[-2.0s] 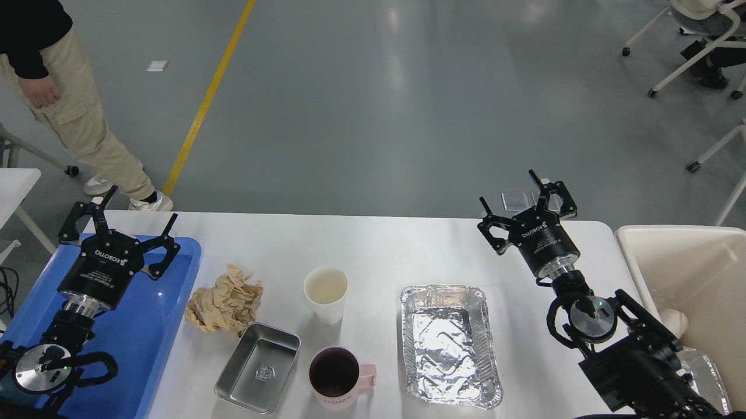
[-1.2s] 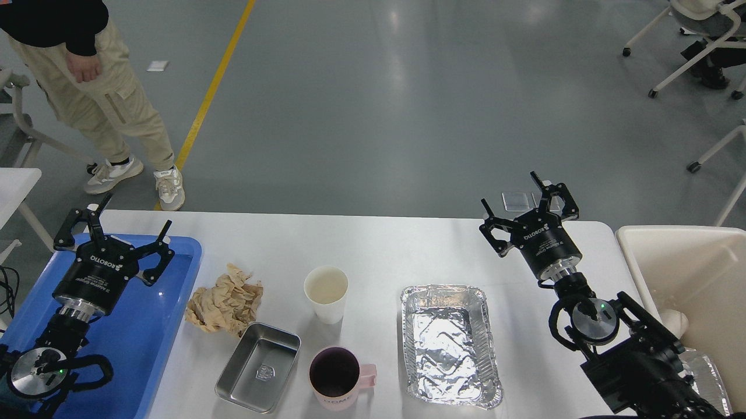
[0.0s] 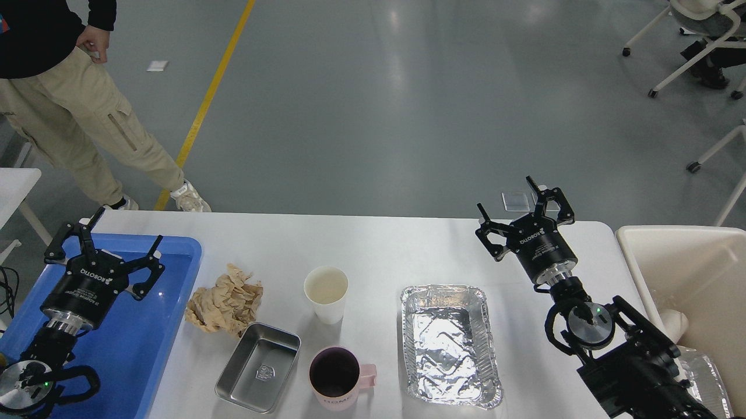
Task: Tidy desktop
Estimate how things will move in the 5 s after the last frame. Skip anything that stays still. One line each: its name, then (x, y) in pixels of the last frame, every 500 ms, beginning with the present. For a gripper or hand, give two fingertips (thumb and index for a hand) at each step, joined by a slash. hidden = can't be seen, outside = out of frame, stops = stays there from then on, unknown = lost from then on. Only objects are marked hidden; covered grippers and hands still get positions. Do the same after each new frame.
human hand: (86, 50)/(94, 63) (111, 88)/(119, 96) (114, 96)/(122, 103) (109, 90)/(117, 97) (117, 92)/(125, 99) stops
robot's left gripper: (111, 209)/(162, 234) (135, 226)/(175, 259) (84, 233)/(111, 277) outside outside outside outside (124, 201)/(92, 220) (209, 265)/(171, 253) (291, 302)/(263, 270) (339, 365)/(322, 321)
robot's right gripper: (523, 174)/(479, 199) (517, 174)/(473, 198) (511, 173)/(467, 198) (492, 176)/(449, 201) (501, 187)/(458, 211) (508, 186)/(464, 210) (503, 182)/(459, 207) stops

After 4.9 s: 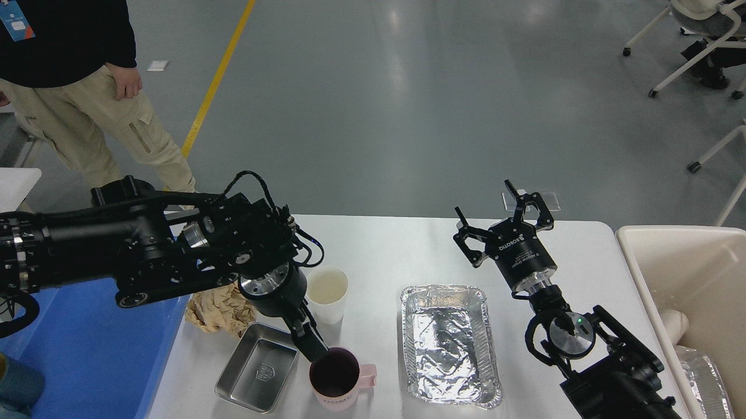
pink HOME mug: (338, 378) (338, 378) (338, 378) (338, 378) (338, 379) (343, 381) (376, 342) (358, 293) (228, 290) (136, 310) (96, 341)
robot's left gripper: (331, 354)/(313, 311) (341, 365)/(324, 321) (337, 366)/(320, 325) (342, 365)/(332, 336) (336, 357)/(335, 353) (336, 355)/(336, 355) (376, 310)/(376, 310) (358, 262)/(357, 260) (214, 233)/(213, 231) (114, 294)/(112, 293) (71, 332)/(69, 330)
robot's right gripper: (502, 177)/(457, 202) (502, 177)/(457, 201) (505, 177)/(460, 202) (504, 175)/(459, 200) (505, 174)/(460, 199) (505, 173)/(459, 198) (505, 174)/(459, 199) (516, 174)/(470, 199) (519, 174)/(474, 200) stops

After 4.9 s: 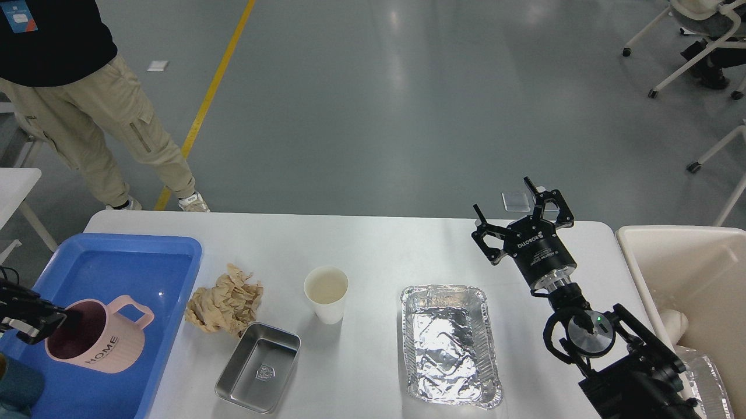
pink HOME mug: (99, 335) (88, 356) (77, 377) (87, 382) (96, 387) stops
robot's left gripper: (79, 317)/(77, 315) (60, 346)/(59, 345) (49, 365)/(48, 363) (59, 370)/(51, 364) (91, 329)/(56, 316) (90, 191)/(62, 215) (83, 206)/(67, 246) (56, 216)/(32, 257) (29, 242)/outside (35, 235)/(10, 282) (94, 272)/(51, 291)
robot's right gripper: (521, 175)/(475, 200) (519, 177)/(474, 202) (520, 177)/(475, 203) (519, 179)/(474, 205) (518, 181)/(473, 206) (518, 183)/(473, 208) (508, 185)/(464, 210) stops

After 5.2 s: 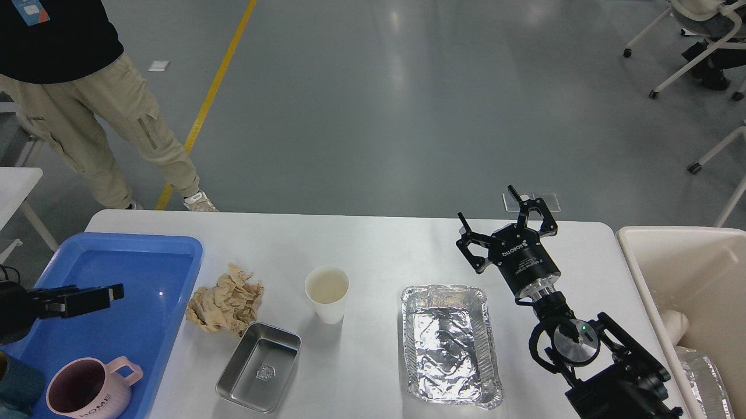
small stainless steel tray: (259, 368) (259, 368) (259, 368) (259, 368) (259, 368) (259, 368) (260, 368) (257, 372) (249, 369) (191, 298) (124, 237)
robot's left gripper: (125, 286)/(81, 287) (209, 314)/(172, 301) (223, 349)/(189, 331) (245, 360)/(215, 340) (243, 360)/(215, 339) (248, 366)/(225, 347) (240, 375)/(224, 357) (228, 368)/(227, 367) (228, 367)/(228, 367) (202, 328)/(201, 328) (96, 246)/(95, 245)

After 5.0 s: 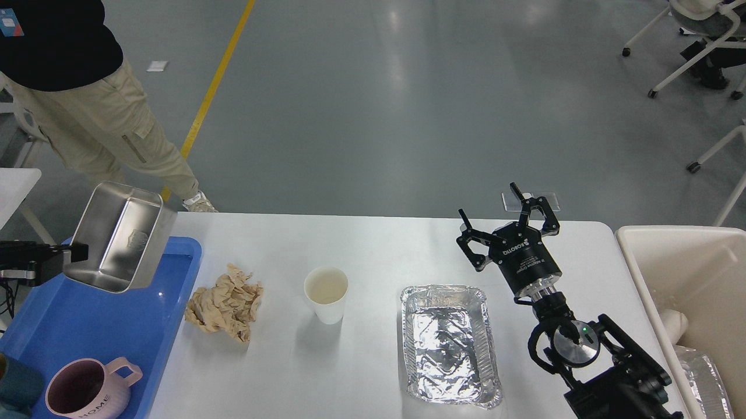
small stainless steel tray: (120, 236) (34, 235) (60, 266) (103, 295) (122, 305) stops
robot's left gripper: (91, 246)/(90, 246) outside (30, 279)/(28, 279) (75, 304)/(72, 303) (99, 310)/(70, 305) (133, 239)/(97, 246) (95, 169)/(79, 199) (113, 158)/(116, 194) (144, 159)/(158, 198) (106, 172)/(130, 210) (117, 183)/(156, 218)
robot's right gripper: (507, 180)/(460, 204) (510, 180)/(464, 204) (510, 181)/(463, 205) (509, 181)/(463, 206) (510, 181)/(463, 206) (507, 183)/(461, 208) (505, 186)/(459, 211) (505, 187)/(460, 212) (507, 188)/(461, 213) (514, 190)/(469, 215) (523, 188)/(478, 214)

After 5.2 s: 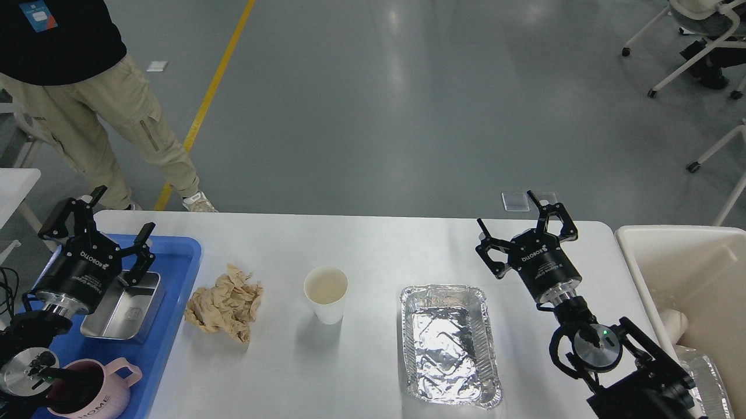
robot's left gripper: (106, 188)/(151, 222) (98, 191)/(146, 222) (116, 191)/(164, 221) (133, 182)/(180, 213) (141, 177)/(187, 208) (141, 180)/(187, 211) (134, 179)/(181, 210) (133, 183)/(179, 213) (128, 185)/(174, 216) (126, 191)/(171, 222) (125, 196)/(168, 227)
robot's right gripper: (524, 189)/(480, 214) (595, 169)/(546, 194) (630, 159)/(600, 206) (677, 212)/(694, 258) (725, 206)/outside (714, 202)/(734, 250) (700, 221)/(716, 272) (649, 299)/(669, 351) (595, 360)/(618, 413) (532, 374)/outside (510, 373)/outside

